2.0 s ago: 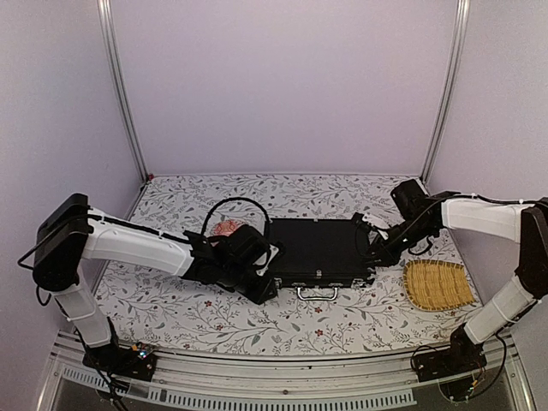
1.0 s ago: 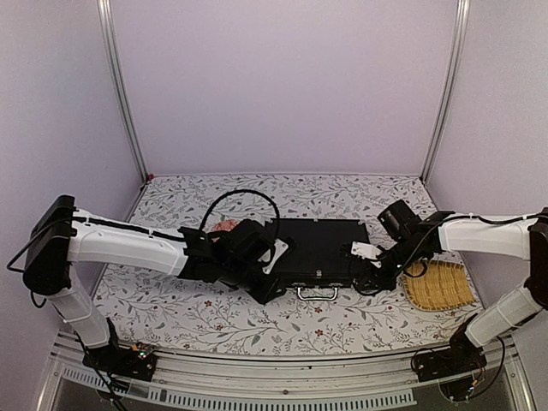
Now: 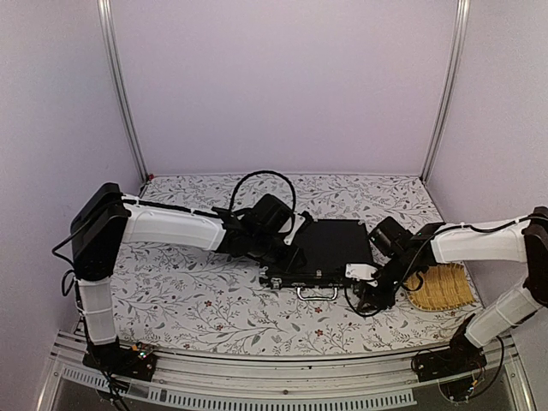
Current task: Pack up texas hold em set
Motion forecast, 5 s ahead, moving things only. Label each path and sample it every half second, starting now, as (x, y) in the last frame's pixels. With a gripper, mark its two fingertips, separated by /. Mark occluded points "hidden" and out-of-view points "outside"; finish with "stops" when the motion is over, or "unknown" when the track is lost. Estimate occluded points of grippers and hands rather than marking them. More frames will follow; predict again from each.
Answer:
black poker case: (318, 254) (318, 254) (318, 254) (315, 253) (312, 250) stops
left gripper: (302, 265)/(306, 261) (305, 264)/(308, 259) (305, 263)/(309, 259) (305, 261)/(308, 257) (302, 260)/(306, 255) (300, 259)/(303, 254) (294, 259)/(297, 255) (281, 265)/(284, 261) (264, 280)/(267, 275) (268, 287)/(271, 283) (269, 289)/(273, 285)
right gripper: (359, 309)/(357, 305) (369, 292)/(367, 288) (362, 290)/(361, 285) (357, 283)/(355, 279) (353, 279)/(351, 274) (350, 277)/(348, 272) (353, 273)/(351, 269) (353, 263)/(351, 259) (344, 248)/(342, 243) (341, 251)/(339, 247) (338, 252)/(336, 248)

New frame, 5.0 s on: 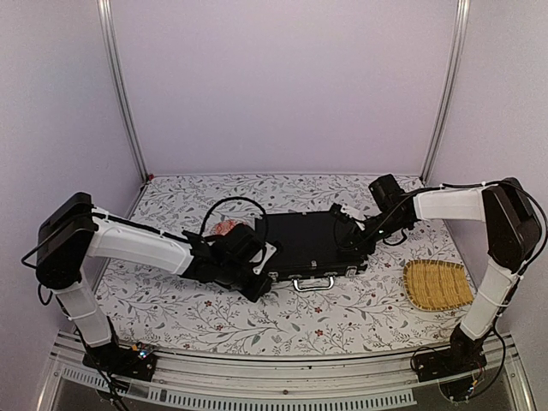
black poker case: (309, 247) (309, 247) (309, 247) (309, 247) (309, 247) (309, 247) (312, 246) (316, 243) (318, 242) stops
left gripper: (269, 289)/(272, 285) (275, 281)/(278, 277) (276, 289)/(279, 284) (262, 294)/(265, 290) (257, 296)/(259, 292) (266, 292)/(268, 289) (269, 288)/(271, 284) (274, 280)/(275, 275) (274, 274)/(276, 270) (276, 280)/(278, 275) (267, 236)/(269, 231)
right gripper: (338, 252)/(337, 247) (337, 253)/(335, 248) (336, 253)/(334, 248) (335, 253)/(333, 248) (334, 253)/(332, 248) (332, 252)/(330, 248) (331, 251)/(329, 247) (330, 249)/(329, 245) (330, 248)/(328, 243) (329, 247)/(327, 242) (318, 267)/(317, 263)

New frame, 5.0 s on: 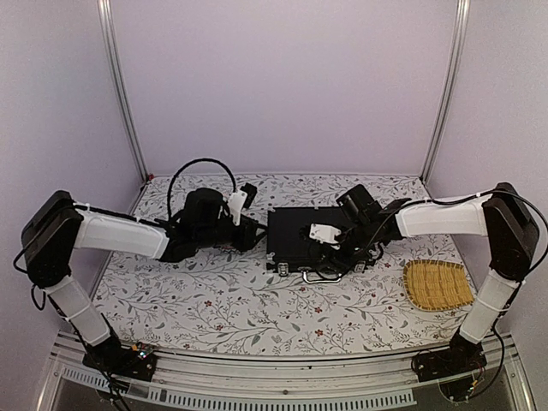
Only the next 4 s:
left gripper: (266, 233)/(268, 228) (281, 225)/(282, 221) (282, 226)/(283, 222) (282, 226)/(284, 222) (283, 226)/(284, 222) (283, 226)/(284, 222) (282, 226)/(284, 222) (280, 224)/(282, 220) (277, 221)/(279, 217)
right gripper: (318, 269)/(316, 265) (290, 273)/(288, 269) (280, 274)/(279, 270) (279, 274)/(277, 270) (277, 274)/(276, 270) (276, 273)/(275, 269) (275, 274)/(275, 269) (288, 273)/(287, 269) (310, 265)/(308, 261)

